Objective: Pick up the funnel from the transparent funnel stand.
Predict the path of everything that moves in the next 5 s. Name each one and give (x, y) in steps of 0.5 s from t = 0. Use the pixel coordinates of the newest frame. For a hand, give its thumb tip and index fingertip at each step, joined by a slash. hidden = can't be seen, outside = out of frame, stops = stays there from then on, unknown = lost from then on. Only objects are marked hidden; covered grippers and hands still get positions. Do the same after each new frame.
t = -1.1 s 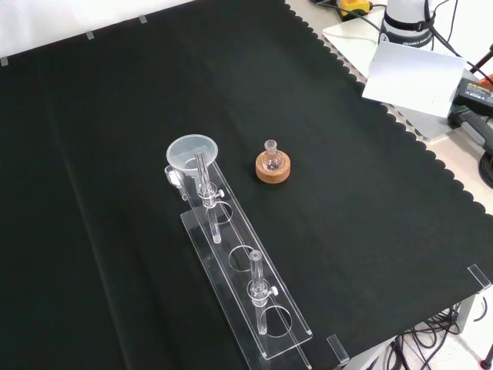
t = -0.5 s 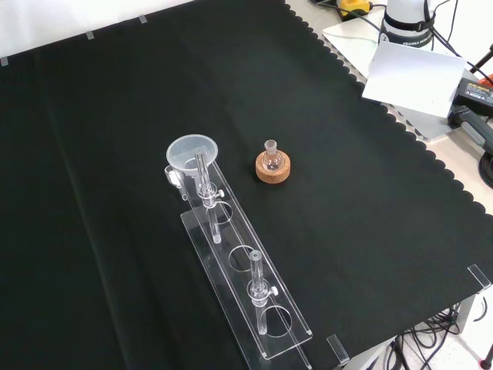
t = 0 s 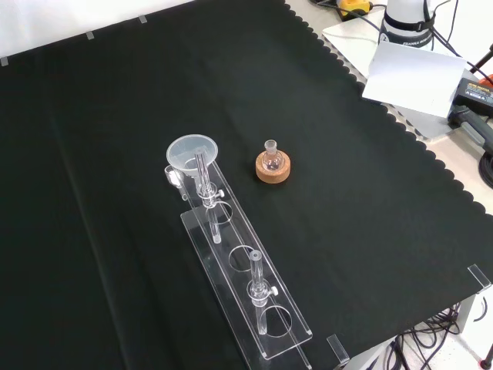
five-fingered robot hand: outside outside outside outside (233, 89)/(167, 82) (238, 114)/(164, 108) (240, 136)/(161, 136) (243, 146)/(162, 150) (241, 153)/(164, 165) (240, 156)/(166, 169) (235, 156)/(162, 170)

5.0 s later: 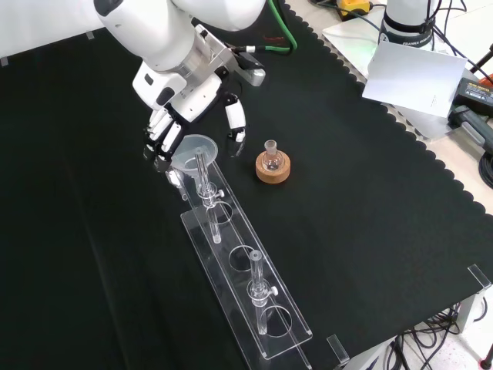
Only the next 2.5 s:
translucent plastic funnel: (193, 156) (193, 156) (194, 152) (197, 145) (194, 129) (207, 91)
five-fingered robot hand: (235, 156)/(162, 170) (230, 161)/(160, 175) (227, 159)/(162, 170) (226, 155)/(166, 160) (224, 140)/(160, 142) (238, 103)/(172, 101)

